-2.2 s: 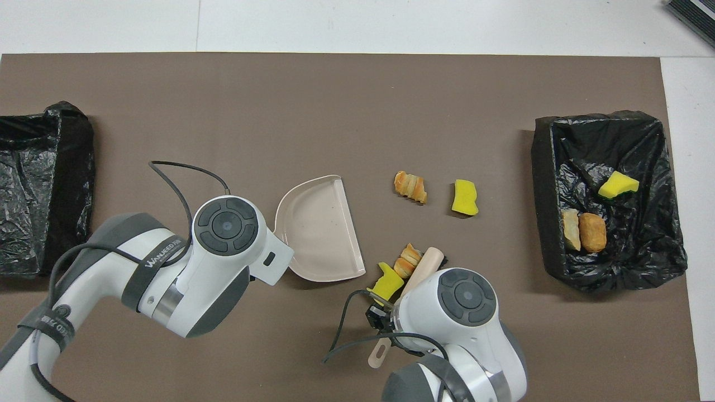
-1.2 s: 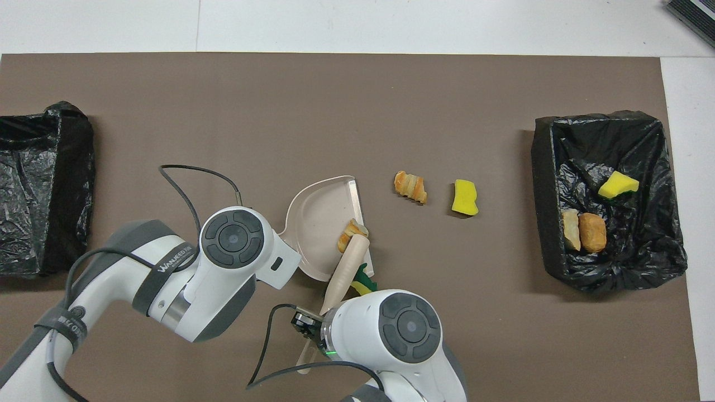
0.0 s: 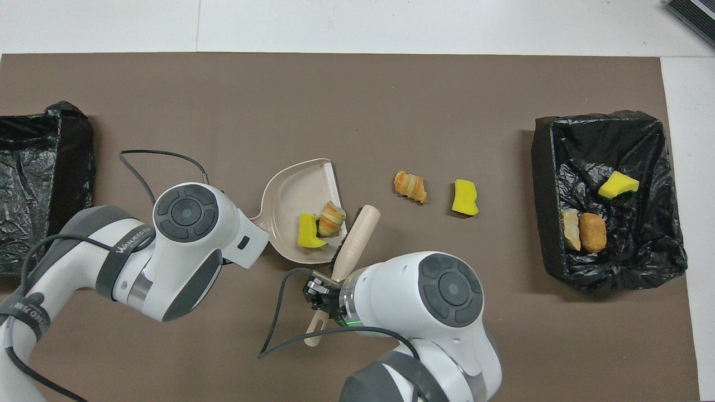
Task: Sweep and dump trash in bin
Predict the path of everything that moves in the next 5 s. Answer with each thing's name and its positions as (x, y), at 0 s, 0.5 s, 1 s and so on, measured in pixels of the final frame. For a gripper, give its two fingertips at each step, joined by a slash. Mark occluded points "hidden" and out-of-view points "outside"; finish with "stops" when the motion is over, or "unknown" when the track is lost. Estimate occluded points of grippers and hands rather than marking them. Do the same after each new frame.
beige dustpan: (290, 216) (298, 196) (305, 176) (329, 195) (333, 198) (336, 197) (318, 190) (297, 181) (259, 167) (187, 157) (96, 166)
beige hand brush: (342, 274) (415, 239) (487, 204) (480, 218) (438, 223) (376, 242) (382, 248) (375, 268) (345, 310) (315, 341) (302, 343)
striped croissant: (331, 219) (336, 201) (342, 183) (365, 202) (361, 203) (335, 197) (317, 184) (296, 173) (258, 160) (188, 149) (96, 156)
yellow-green sponge piece: (311, 231) (316, 211) (320, 192) (345, 210) (344, 215) (335, 221) (326, 215) (310, 209) (268, 198) (195, 189) (101, 200)
striped croissant: (410, 186) (410, 186) (410, 186) (410, 186) (398, 182) (349, 165) (336, 157) (319, 148) (282, 135) (212, 124) (124, 131)
yellow-green sponge piece: (465, 198) (465, 198) (465, 198) (459, 199) (419, 204) (351, 212) (331, 207) (307, 201) (263, 190) (189, 181) (94, 191)
robot's left gripper: (229, 234)/(226, 221) (227, 212)/(224, 198) (238, 192)/(235, 178) (266, 209)/(264, 195) (271, 214)/(268, 200) (279, 216)/(276, 202) (258, 201)/(256, 187) (237, 186)/(237, 173) (192, 165)/(193, 152) (115, 159)/(115, 144) (1, 167)/(3, 151)
robot's right gripper: (329, 311)/(317, 304) (416, 261)/(404, 256) (489, 240)/(477, 237) (489, 254)/(478, 253) (445, 259)/(434, 258) (377, 281)/(366, 282) (379, 284)/(366, 284) (388, 303)/(375, 302) (350, 356)/(337, 356) (315, 391)/(302, 391) (305, 388)/(293, 388)

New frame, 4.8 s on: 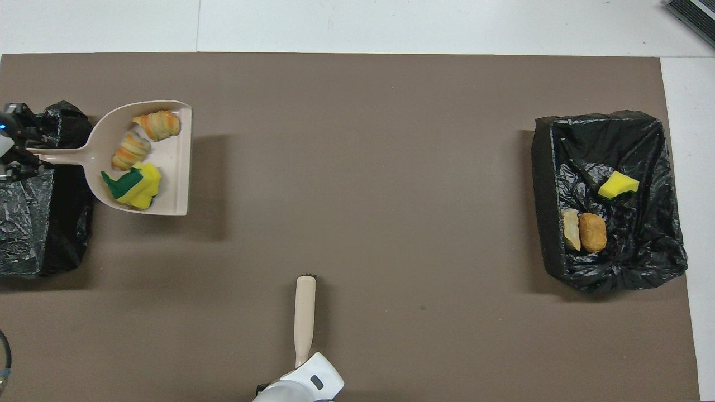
beige dustpan: (128, 157) (41, 180) (18, 180) (2, 179) hidden hidden (20, 169) (127, 160) (217, 149) (288, 151) (308, 179)
striped croissant: (131, 150) (38, 167) hidden hidden hidden (10, 207) hidden (10, 207) stops
yellow-green sponge piece: (139, 191) (39, 214) hidden hidden hidden (1, 233) stops
striped croissant: (156, 124) (69, 144) (30, 148) (4, 153) (11, 156) (12, 153) hidden hidden hidden (12, 153) (12, 153)
yellow-green sponge piece: (131, 183) (33, 205) hidden hidden hidden (22, 236) stops
robot's left gripper: (44, 163)/(45, 148) outside outside outside outside outside outside (31, 180)/(27, 163) (172, 191)/(159, 180) (269, 209)/(255, 205) (308, 232)/(288, 231)
robot's right gripper: (306, 387)/(294, 386) (303, 390)/(291, 390) (304, 386)/(292, 386) (321, 370)/(279, 368) (343, 347)/(295, 344) (433, 321)/(379, 315) (554, 262)/(494, 251) (605, 222)/(539, 211) (631, 193)/(565, 180) (637, 196)/(570, 183) (644, 194)/(577, 182)

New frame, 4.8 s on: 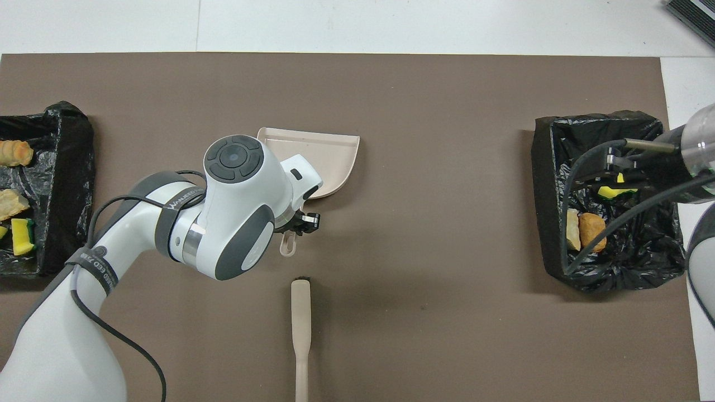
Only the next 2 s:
robot's left gripper: (299, 229)/(285, 227) (309, 221)/(269, 219) (226, 164)/(179, 168) (118, 156)/(62, 153) (72, 197)/(7, 195)
robot's right gripper: (642, 194)/(576, 183) (648, 194)/(581, 182) (652, 194)/(585, 181) (647, 205)/(580, 193) (649, 211)/(582, 198)

